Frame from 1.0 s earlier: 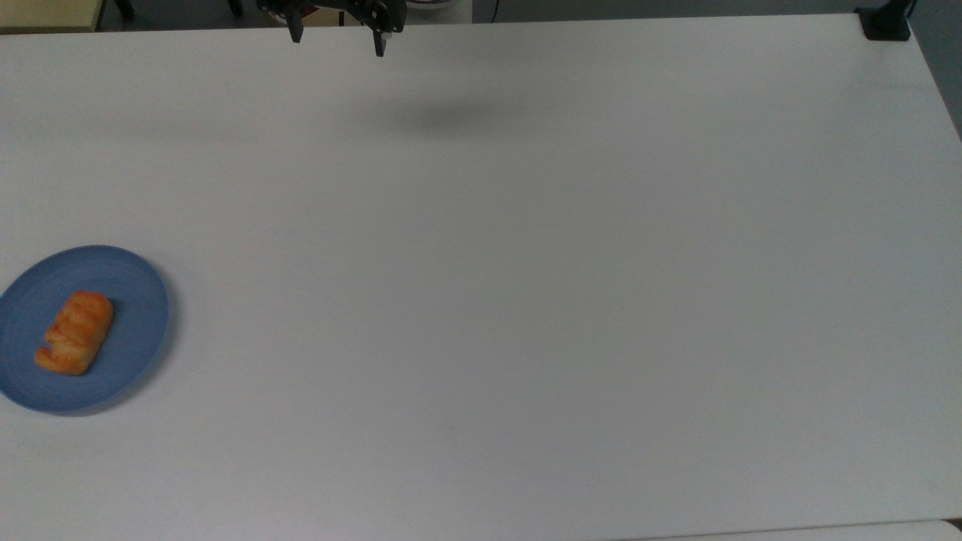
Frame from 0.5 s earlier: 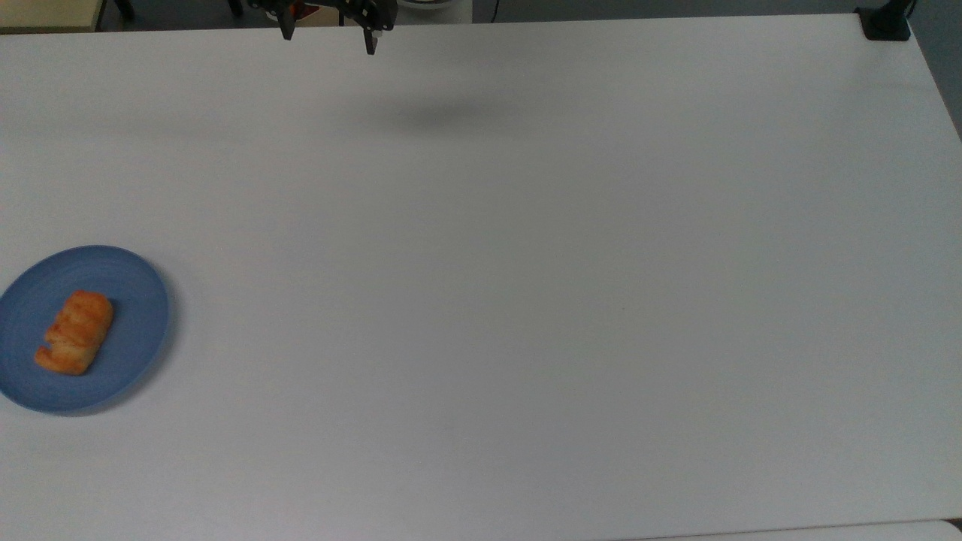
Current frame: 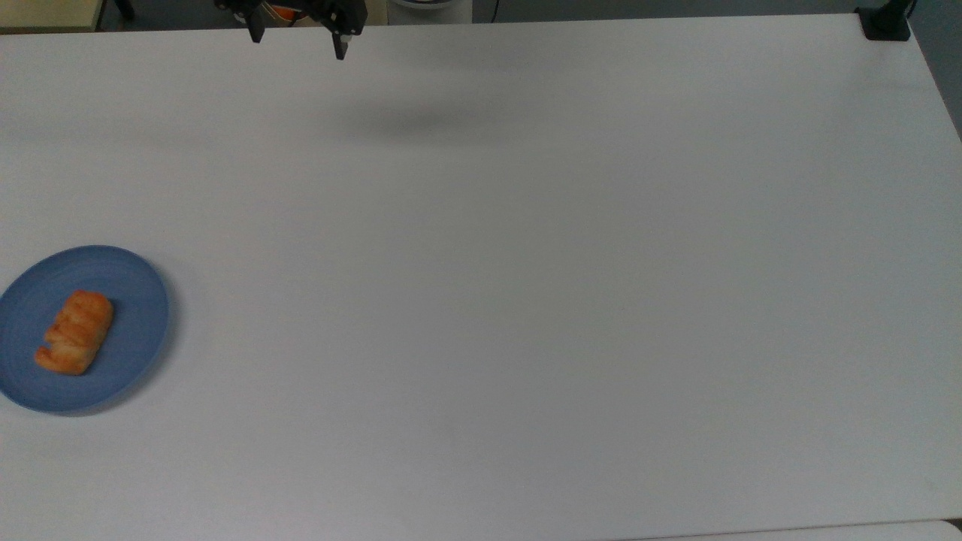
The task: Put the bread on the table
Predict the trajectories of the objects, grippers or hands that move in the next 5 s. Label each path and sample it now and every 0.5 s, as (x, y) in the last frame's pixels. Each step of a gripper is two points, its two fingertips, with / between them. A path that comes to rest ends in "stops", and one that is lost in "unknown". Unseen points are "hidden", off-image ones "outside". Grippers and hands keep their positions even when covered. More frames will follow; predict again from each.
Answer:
bread roll: (75, 334) (75, 334) (75, 334) (75, 334) (74, 334) (69, 335) (50, 330) (16, 236) (47, 95) (92, 118) (99, 138)
gripper: (263, 39)/(339, 54) (116, 145)/(190, 173) (42, 277)/(104, 309) (44, 308)/(101, 340) (38, 303)/(95, 336) (60, 321)/(92, 339) (46, 326)/(65, 336) (0, 223)/(22, 234) (41, 88)/(65, 94) (83, 114)/(107, 119) (88, 134)/(114, 139)

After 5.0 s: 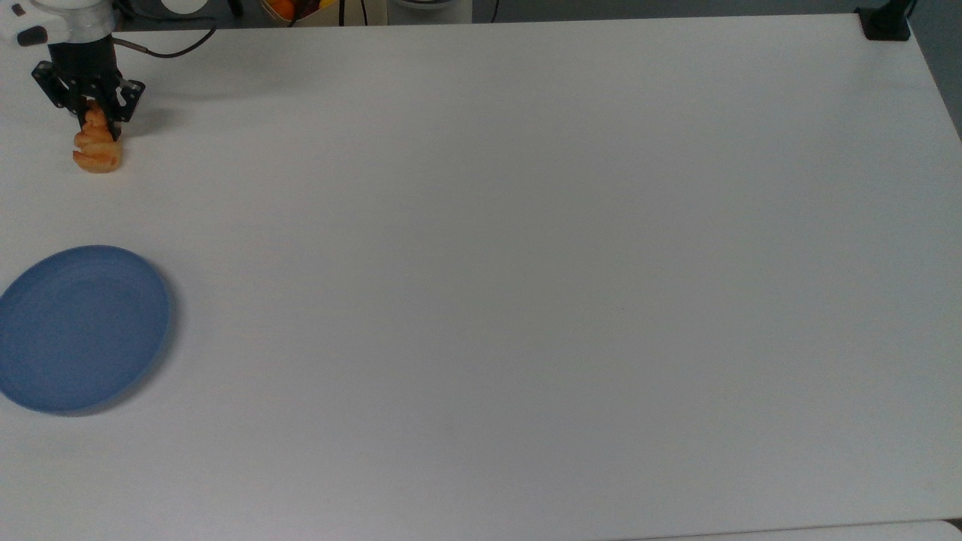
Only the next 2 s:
gripper: (88, 134)/(114, 139) (67, 123)/(131, 135) (60, 115)/(123, 130) (91, 75)/(159, 93) (273, 23)/(350, 33)

